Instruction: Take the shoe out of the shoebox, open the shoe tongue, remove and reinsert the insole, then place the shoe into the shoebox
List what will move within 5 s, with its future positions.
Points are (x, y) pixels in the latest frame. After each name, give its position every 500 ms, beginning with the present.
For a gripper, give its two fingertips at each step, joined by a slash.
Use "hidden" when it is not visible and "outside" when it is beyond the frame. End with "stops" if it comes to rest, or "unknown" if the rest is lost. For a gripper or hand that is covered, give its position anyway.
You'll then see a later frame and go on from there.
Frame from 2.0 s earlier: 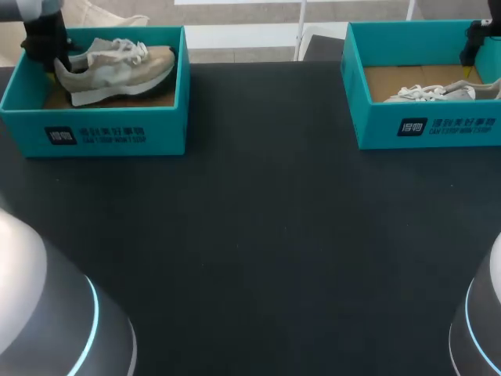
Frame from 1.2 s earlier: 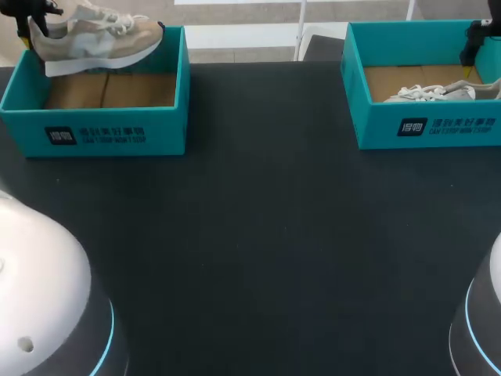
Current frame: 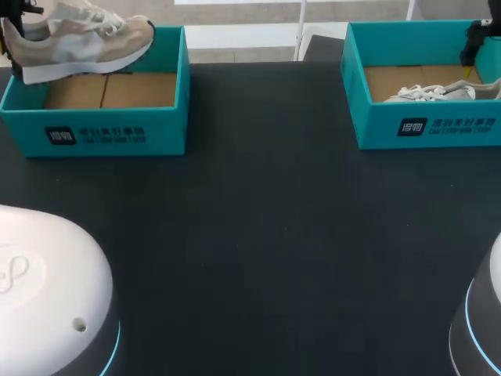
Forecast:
beige and white sneaker: (78, 45) (85, 53) (99, 69) (152, 104) (182, 123) (207, 143) (236, 169) (260, 194) (281, 215) (282, 222) (284, 228)
black insole with white logo: hidden hidden hidden hidden hidden (222, 162) (237, 176) (261, 199) (281, 219) (282, 225) (284, 232)
robot's left gripper: (13, 56)/(5, 55) (19, 70)/(10, 70) (23, 81)/(14, 80) (77, 116)/(67, 114) (110, 137)/(100, 137) (115, 145)/(105, 144) (176, 180)/(166, 180) (198, 200)/(189, 199) (212, 218)/(204, 216) (217, 231)/(209, 229) (234, 230)/(205, 225)

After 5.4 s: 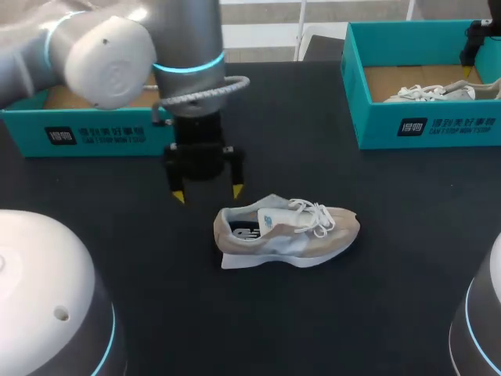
robot's left gripper: (231, 197)/(186, 202) (212, 197)/(168, 208) (184, 186)/(145, 213) (174, 188)/(145, 223) (163, 199)/(151, 236) (168, 215)/(164, 251) (200, 233)/(196, 269) (202, 233)/(199, 269) (220, 227)/(221, 265) (235, 224)/(235, 261) (241, 230)/(243, 261)

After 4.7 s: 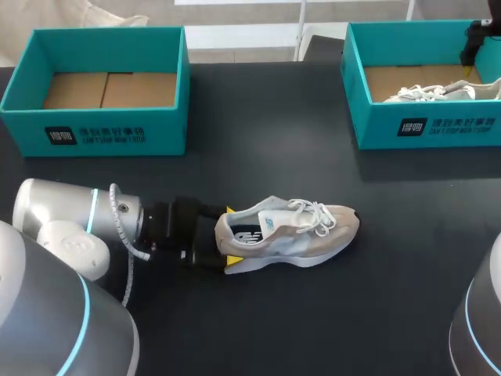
robot's right gripper: (466, 80)/outside (466, 80)/outside (466, 80)/outside (466, 80)/outside (456, 83)/(499, 84) (401, 88)/(448, 93) (391, 96)/(438, 105) (367, 124)/(415, 129) (316, 169)/(363, 171) (297, 173)/(343, 173) (277, 204)/(322, 202)

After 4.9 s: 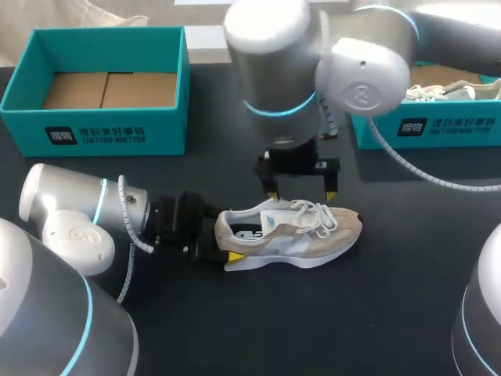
robot's right gripper: (280, 198)/(324, 198) (257, 219)/(302, 214) (256, 231)/(298, 223) (267, 238)/(307, 229) (284, 229)/(315, 218) (301, 221)/(305, 220) (329, 213)/(330, 213) (345, 216)/(363, 212) (352, 222)/(372, 219) (338, 206)/(380, 202) (300, 163)/(341, 152)

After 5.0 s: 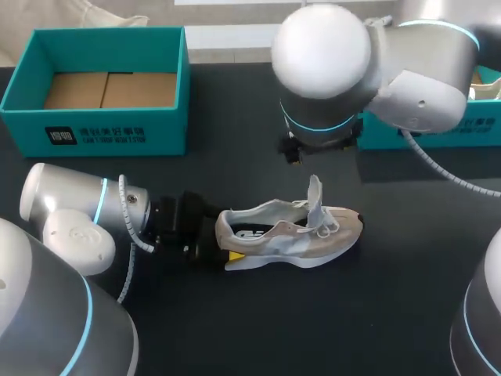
robot's right gripper: (300, 163)/(341, 152) (278, 151)/(285, 146) (278, 150)/(278, 150) (285, 158)/(285, 158) (275, 208)/(275, 208) (262, 225)/(262, 225) (270, 233)/(270, 233) (271, 239)/(274, 223) (270, 242)/(271, 237) (274, 242)/(275, 242) (284, 224)/(284, 224)

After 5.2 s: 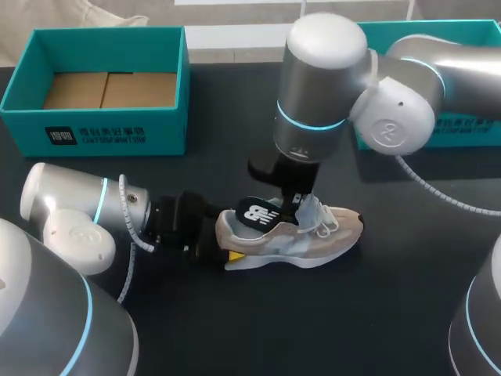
black insole with white logo: (292, 227) (282, 222) (267, 217) (263, 215) (263, 215) (261, 215) (242, 174) (234, 146) (234, 128) (260, 131) (280, 133)
robot's right gripper: (288, 221)/(288, 220) (276, 213)/(277, 212) (258, 207)/(258, 206) (249, 211)/(252, 199) (239, 217)/(240, 208) (233, 215)/(233, 214) (210, 166)/(210, 165) (207, 141)/(207, 140) (207, 106)/(207, 105) (227, 101)/(227, 101) (264, 101)/(264, 101)

